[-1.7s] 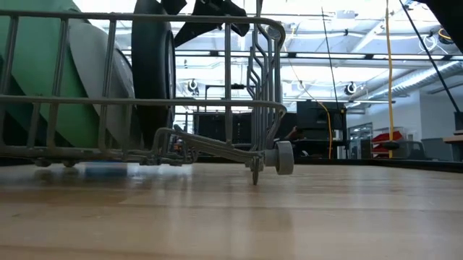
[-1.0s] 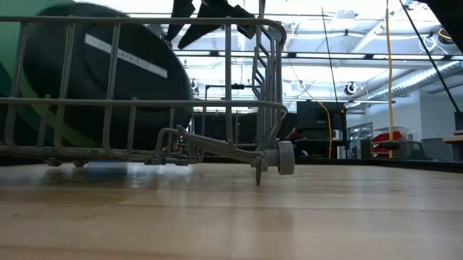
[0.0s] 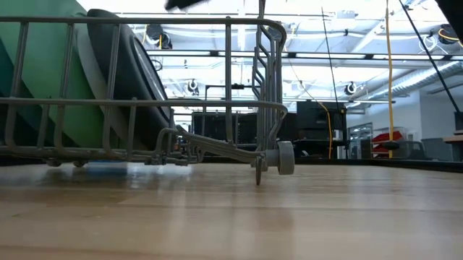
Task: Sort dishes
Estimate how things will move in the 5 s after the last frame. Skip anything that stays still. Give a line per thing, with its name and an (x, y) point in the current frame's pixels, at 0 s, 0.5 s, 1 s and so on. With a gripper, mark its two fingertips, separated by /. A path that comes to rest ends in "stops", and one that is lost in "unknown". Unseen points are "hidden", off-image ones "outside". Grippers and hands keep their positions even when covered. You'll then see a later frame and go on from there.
black plate: (129, 81) (131, 83) (133, 86) stops
grey wire dish rack: (99, 95) (97, 97) (95, 100) stops
grey plate: (111, 86) (114, 88) (117, 90) stops
light green plate: (52, 65) (58, 68) (64, 71) (70, 74) stops
teal plate: (17, 72) (24, 73) (32, 74) (39, 75) stops
robot's right gripper: (182, 9)/(171, 10) outside (94, 48)/(87, 43) (97, 42)/(88, 36) outside outside outside (360, 28)/(360, 28) (369, 45)/(369, 45) (360, 46)/(360, 46) (310, 83)/(307, 88)

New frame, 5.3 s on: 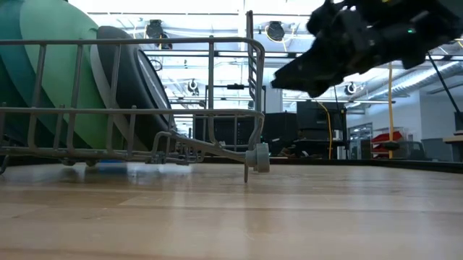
black plate: (135, 88) (129, 89) (129, 89) (150, 90) (180, 91) (225, 92) (231, 92) stops
grey wire dish rack: (93, 103) (86, 104) (86, 104) (116, 104) (159, 105) (214, 106) (222, 107) stops
grey plate: (119, 92) (114, 93) (114, 93) (136, 94) (166, 95) (211, 97) (217, 98) stops
light green plate: (70, 74) (64, 74) (64, 74) (88, 74) (123, 74) (168, 74) (174, 74) stops
teal plate: (39, 75) (33, 75) (33, 75) (58, 75) (94, 75) (141, 75) (148, 76) stops
dark green plate: (8, 74) (3, 74) (3, 74) (25, 74) (61, 73) (111, 72) (118, 73) stops
blue plate: hidden hidden hidden hidden (30, 68) (82, 68) (89, 68) stops
robot's left gripper: outside outside outside outside outside outside outside (84, 3)/(84, 3) (92, 34)/(92, 34) (91, 51)/(91, 51) (91, 51)/(91, 51)
robot's right gripper: (273, 75)/(270, 83) (249, 83)/(250, 88) (240, 77)/(240, 82) (235, 97)/(235, 98) (278, 105)/(278, 105) (315, 105)/(314, 105) (326, 97)/(317, 101) (337, 58)/(328, 65) (338, 50)/(329, 58) (329, 44)/(321, 52) (331, 55)/(330, 55)

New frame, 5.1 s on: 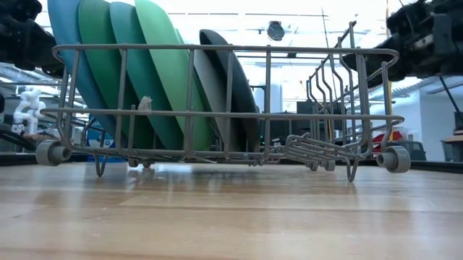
robot's right gripper: (338, 60)/(337, 60) (350, 46)/(350, 46) (356, 49)/(356, 49) (368, 57)/(368, 57) (366, 62)/(366, 62) stops

